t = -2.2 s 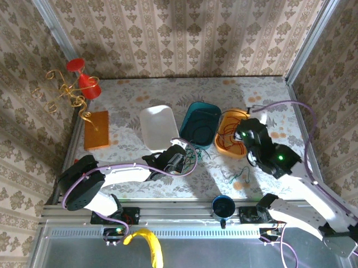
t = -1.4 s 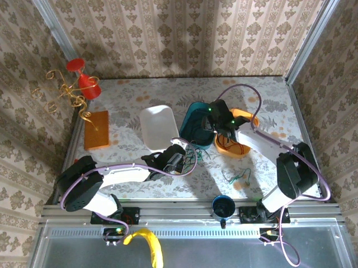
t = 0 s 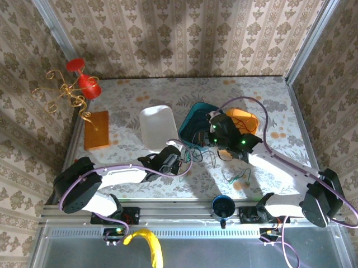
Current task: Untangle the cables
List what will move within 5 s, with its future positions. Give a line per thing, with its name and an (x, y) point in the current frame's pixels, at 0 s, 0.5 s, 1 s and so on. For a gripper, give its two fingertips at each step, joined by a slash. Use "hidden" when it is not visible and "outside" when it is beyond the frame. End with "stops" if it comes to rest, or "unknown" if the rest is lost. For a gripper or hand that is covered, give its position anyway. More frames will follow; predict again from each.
black cable: (198, 145) (207, 137) (210, 134) (204, 121) (212, 113) (234, 108) (259, 109) (212, 107) (209, 104) (205, 108) (201, 114)
black cable: (195, 155) (205, 154) (208, 162) (202, 162) (195, 163) (191, 161) (192, 163) (190, 159) (190, 154) stops
green cable: (192, 153) (203, 150) (209, 157) (205, 159) (200, 160) (192, 159) (187, 156) stops
green cable: (187, 160) (177, 185) stops
robot's left gripper: (178, 159)/(178, 159) (176, 160)/(177, 160) (175, 156)/(184, 160) (187, 155)/(200, 164) (199, 158)/(200, 159) (186, 155)/(187, 155) (180, 160)/(180, 160) (184, 151)/(184, 151) stops
robot's right gripper: (201, 135)/(202, 135) (225, 121)/(225, 121) (219, 123)/(220, 123) (215, 110)/(215, 110) (220, 106)/(220, 106) (250, 102)/(251, 102) (277, 104)/(277, 104) (216, 98)/(216, 98) (221, 83)/(222, 83) (217, 84)/(217, 84) (210, 112)/(217, 116)

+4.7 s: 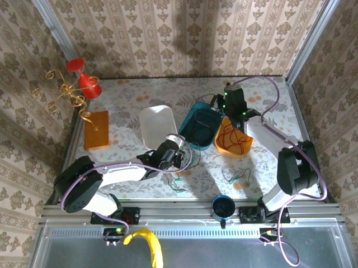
black cable: (204, 109) (200, 117) stops
black cable: (190, 155) (189, 151) (191, 142) (193, 140) (196, 141) (197, 142) (177, 127) (165, 114) (185, 114) (205, 113) (219, 116)
green cable: (187, 157) (187, 155) (185, 152) (189, 150) (193, 151) (195, 151) (200, 154) (206, 155) (213, 149) (220, 143) (222, 142)
robot's left gripper: (182, 152)/(182, 152) (183, 149)/(183, 149) (184, 137)/(184, 137) (188, 137)/(188, 137) (189, 137)/(189, 137) (192, 138)/(192, 138) (182, 128)/(182, 128) (162, 101)/(162, 101) (195, 99)/(195, 99) (200, 112)/(201, 112) (192, 109)/(205, 110)
robot's right gripper: (214, 99)/(215, 100) (210, 112)/(219, 116) (227, 111)/(237, 115) (210, 131)/(218, 132) (203, 145)/(209, 147) (194, 151)/(197, 152) (204, 154)/(205, 154) (211, 159)/(211, 159) (221, 150)/(221, 150) (226, 148)/(226, 148) (228, 147)/(228, 148)

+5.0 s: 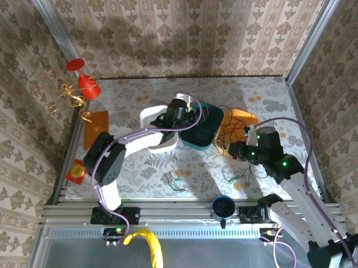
green cable: (222, 142) (220, 141) (219, 140) (218, 139) (217, 139) (213, 138) (176, 130) (160, 134) stops
robot's left gripper: (192, 109)/(205, 109) (196, 123)/(209, 128) (205, 136)/(214, 145) (214, 141)/(214, 141) (195, 136)/(195, 136) (178, 129)/(178, 129) (122, 139)/(124, 137) (122, 144)/(126, 142) (127, 141)/(131, 139) stops
robot's right gripper: (228, 147)/(228, 148) (232, 143)/(232, 143) (228, 144)/(228, 144) (225, 144)/(226, 144) (240, 140)/(240, 140) (231, 141)/(231, 141) (187, 129)/(188, 129) (172, 122)/(180, 121) (221, 111)/(229, 115) (230, 119)/(235, 122) (229, 121)/(232, 123)

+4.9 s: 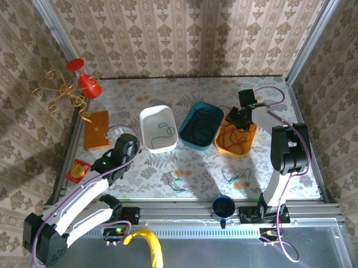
black cable: (223, 117) (223, 117) (210, 113) (203, 121) (201, 125) stops
green cable: (177, 185) (177, 185) (177, 185) (177, 185) (177, 185) (177, 185) (176, 177) (177, 157) (179, 142) (173, 136) (168, 132)
robot's left gripper: (127, 142)/(132, 139) (128, 142)/(132, 139) (130, 141)/(134, 139) (132, 142)/(137, 140) (145, 141)/(154, 140) (173, 163)/(183, 169) (178, 178)/(179, 179) (177, 142)/(177, 142) (167, 133)/(167, 133) (146, 128)/(158, 125) (159, 125)/(175, 125)
robot's right gripper: (228, 121)/(233, 124) (231, 121)/(231, 121) (219, 121)/(220, 121) (206, 131)/(206, 131) (205, 119)/(213, 121) (218, 120)/(227, 122) (223, 125)/(232, 128) (199, 147)/(206, 148) (194, 146)/(201, 146) (238, 155)/(248, 159) (246, 168)/(254, 171)

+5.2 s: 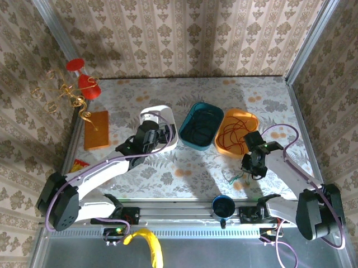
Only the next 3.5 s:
green cable: (241, 176) (231, 173) (187, 136) (161, 133) (156, 132) stops
robot's left gripper: (155, 126)/(171, 125) (147, 129)/(163, 128) (129, 137)/(146, 132) (116, 145)/(133, 137) (94, 147)/(115, 137) (91, 146)/(110, 140) (96, 134)/(116, 130) (103, 129)/(122, 127)
robot's right gripper: (248, 170)/(251, 172) (239, 167)/(239, 167) (194, 133)/(194, 133) (170, 119)/(177, 121) (235, 118)/(257, 120) (247, 127)/(268, 130) (244, 124)/(263, 126) (243, 124)/(262, 125)

